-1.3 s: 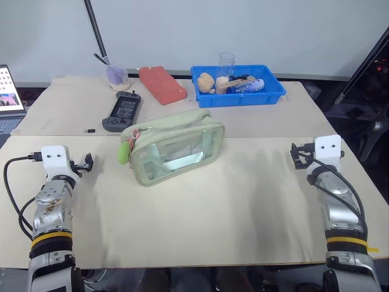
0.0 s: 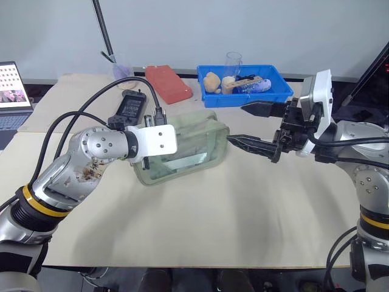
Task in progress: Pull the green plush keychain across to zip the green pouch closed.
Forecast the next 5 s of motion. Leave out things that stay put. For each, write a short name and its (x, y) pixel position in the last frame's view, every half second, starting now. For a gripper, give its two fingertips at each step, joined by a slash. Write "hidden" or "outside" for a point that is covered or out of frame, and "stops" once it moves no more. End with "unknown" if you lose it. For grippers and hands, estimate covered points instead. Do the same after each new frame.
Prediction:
green pouch with clear window: (179, 148) (187, 147) (191, 149) (191, 150) (189, 149) (188, 149) (187, 149) (187, 149) (188, 150) (189, 150) (191, 149)
green plush keychain: hidden hidden (134, 137) (134, 136) (134, 134) (134, 128) (160, 125) (177, 125) stops
left gripper: (167, 133)/(168, 142) (176, 138)/(177, 142) (195, 117)/(195, 144) (169, 105)/(177, 141) (133, 117)/(145, 140) (132, 129)/(136, 136) (159, 125)/(160, 134) (154, 125)/(161, 147) (142, 132)/(151, 148) (147, 138)/(154, 144) (149, 139)/(155, 144)
right gripper: (241, 108)/(226, 137) (243, 113)/(230, 143) (243, 123)/(231, 153) (237, 136)/(230, 153) (233, 144)/(230, 149) (232, 144)/(229, 149) (231, 144)/(228, 149) (231, 143)/(228, 148) (232, 139)/(227, 149) (218, 116)/(210, 141) (188, 112)/(182, 134)

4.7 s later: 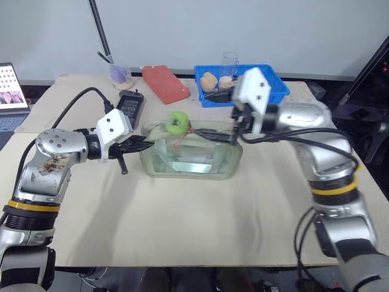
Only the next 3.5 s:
green pouch with clear window: (191, 150) (191, 148) (201, 142) (201, 146) (183, 152) (184, 151) (184, 150) (181, 151)
green plush keychain: (177, 123) (177, 122) (185, 111) (188, 116) (168, 124) (185, 114) (224, 104) (244, 148)
left gripper: (149, 139)/(155, 144) (150, 139)/(156, 144) (157, 130)/(162, 136) (157, 133)/(163, 139) (140, 144)/(146, 150) (141, 143)/(147, 148) (141, 140)/(147, 146) (137, 137)/(143, 143)
right gripper: (204, 97)/(193, 131) (178, 121)/(174, 136) (191, 113)/(183, 120) (193, 119)/(185, 125) (168, 124)/(163, 136) (189, 111)/(184, 118) (230, 98)/(226, 101) (250, 143)/(247, 146)

